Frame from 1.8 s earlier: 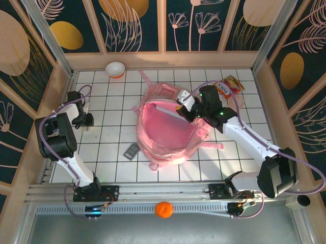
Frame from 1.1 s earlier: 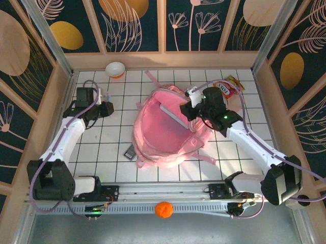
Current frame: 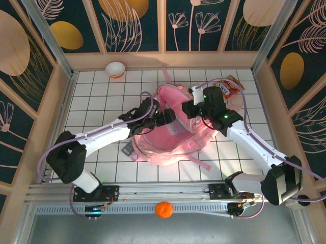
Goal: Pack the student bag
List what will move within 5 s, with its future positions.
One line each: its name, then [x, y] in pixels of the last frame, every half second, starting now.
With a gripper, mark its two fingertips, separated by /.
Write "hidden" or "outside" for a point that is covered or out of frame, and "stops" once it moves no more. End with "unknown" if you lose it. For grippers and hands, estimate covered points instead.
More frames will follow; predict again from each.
pink backpack: [172, 127] [173, 128] [177, 129] [182, 126] [183, 125] [182, 124] [178, 121] stops
clear plastic stationery case: [172, 125] [171, 126] [174, 129] [181, 123] [182, 123] hidden hidden hidden hidden hidden hidden
robot's left gripper: [161, 120]/[173, 115] [132, 113]/[143, 108] [138, 127]/[143, 126] [157, 137]/[162, 136] [138, 123]/[147, 121] [151, 123]/[158, 123] [163, 136]/[168, 136] [133, 112]/[143, 114] [140, 125]/[148, 131] [144, 128]/[147, 136] [149, 132]/[150, 137]
robot's right gripper: [182, 104]/[184, 104] [183, 107]/[184, 106] [181, 111]/[182, 109] [186, 106]/[187, 100] [193, 106]/[203, 102] [204, 125]/[213, 129] [200, 111]/[206, 115] [203, 104]/[210, 108] [191, 131]/[198, 137] [190, 132]/[196, 138] [189, 132]/[195, 138]

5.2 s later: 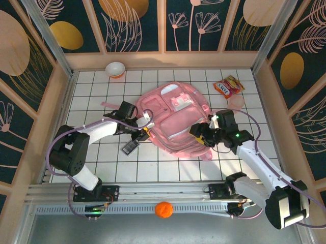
robot's left gripper: [147, 132]/[149, 136] [147, 131]/[148, 132] [146, 128]/[146, 129] [145, 128]/[147, 132] [147, 129]/[148, 131] [149, 131]/[149, 131] [140, 129]/[145, 137] [145, 128]/[149, 136] [149, 132]/[150, 136] [149, 131]/[149, 132] [158, 139]/[158, 139]
robot's right gripper: [189, 132]/[195, 138] [188, 133]/[194, 139] [176, 138]/[182, 144] [176, 137]/[181, 143] [178, 140]/[182, 144] [179, 138]/[182, 141] [179, 137]/[182, 142] [179, 138]/[182, 142] [178, 138]/[181, 142] [178, 138]/[181, 142] [179, 136]/[181, 139]

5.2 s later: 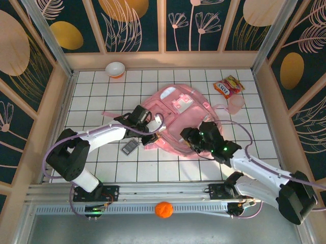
pink backpack: [180, 121] [180, 121] [180, 120] [176, 117] [173, 115] stops
robot's left gripper: [157, 137]/[157, 137] [156, 137]/[156, 137] [156, 136]/[156, 136] [157, 136]/[157, 136] [171, 143]/[171, 143] [171, 133]/[176, 145] [166, 119]/[170, 134] [175, 122]/[175, 123] stops
robot's right gripper: [181, 134]/[185, 139] [192, 136]/[196, 144] [192, 141]/[193, 142] [188, 138]/[188, 138] [184, 127]/[184, 127] [184, 124]/[184, 124] [181, 120]/[181, 120] [180, 116]/[183, 118] [187, 131]/[191, 132] [182, 135]/[188, 135] [183, 132]/[188, 132]

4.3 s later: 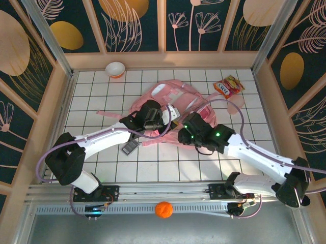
pink backpack: [174, 114] [174, 114] [174, 114] [174, 114] [172, 114] [169, 113] [165, 113] [165, 113] [164, 113] [161, 114] [165, 115]
robot's left gripper: [177, 122]/[177, 122] [177, 121]/[177, 121] [177, 122]/[177, 122] [177, 122]/[177, 122] [175, 121]/[176, 123] [154, 116]/[163, 119] [143, 134]/[150, 128] [148, 135]/[152, 127] [155, 132]/[155, 132] [145, 130]/[145, 130] [133, 122]/[136, 119]
robot's right gripper: [181, 136]/[187, 137] [184, 131]/[189, 132] [185, 133]/[190, 133] [188, 132]/[188, 132] [188, 132]/[188, 132] [174, 133]/[174, 133] [165, 138]/[165, 138] [162, 138]/[162, 138] [162, 139]/[162, 139] [174, 135]/[174, 135] [160, 137]/[160, 137]

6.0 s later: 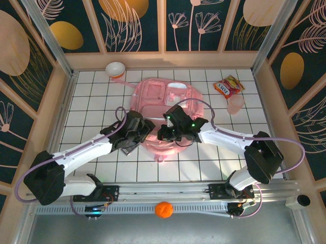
pink backpack: [166, 116] [166, 116] [166, 116] [166, 116] [164, 116] [161, 116] [157, 116] [158, 114] stops
robot's left gripper: [149, 133]/[153, 127] [145, 138]/[148, 130] [146, 139]/[147, 130] [148, 139]/[149, 131] [151, 136]/[152, 129] [147, 130]/[147, 129] [137, 131]/[140, 123] [135, 111]/[145, 110] [147, 114]/[151, 126] [154, 117]/[153, 131] [152, 120]/[152, 126]
robot's right gripper: [158, 138]/[158, 138] [158, 137]/[158, 137] [158, 137]/[158, 137] [158, 137]/[158, 137] [158, 137]/[158, 137] [170, 133]/[170, 133] [175, 134]/[175, 134] [169, 132]/[173, 133] [172, 128]/[176, 129] stops

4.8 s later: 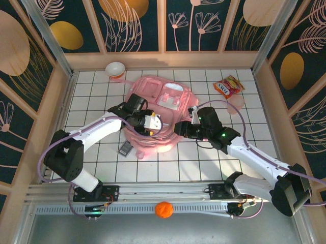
robot's left gripper: [153, 118]/[151, 132] [155, 117]/[155, 117] [157, 113]/[157, 113] [157, 112]/[157, 112] [157, 111]/[157, 111] [157, 112]/[157, 112] [157, 118]/[159, 129] [157, 129]/[158, 130] stops
robot's right gripper: [174, 128]/[178, 129] [171, 131]/[176, 132] [165, 132]/[171, 132] [164, 125]/[168, 125] [164, 126]/[165, 126] [173, 126]/[173, 126] [170, 129]/[170, 129] [169, 132]/[169, 132] [166, 134]/[167, 134] [166, 134]/[166, 134] [177, 131]/[178, 131]

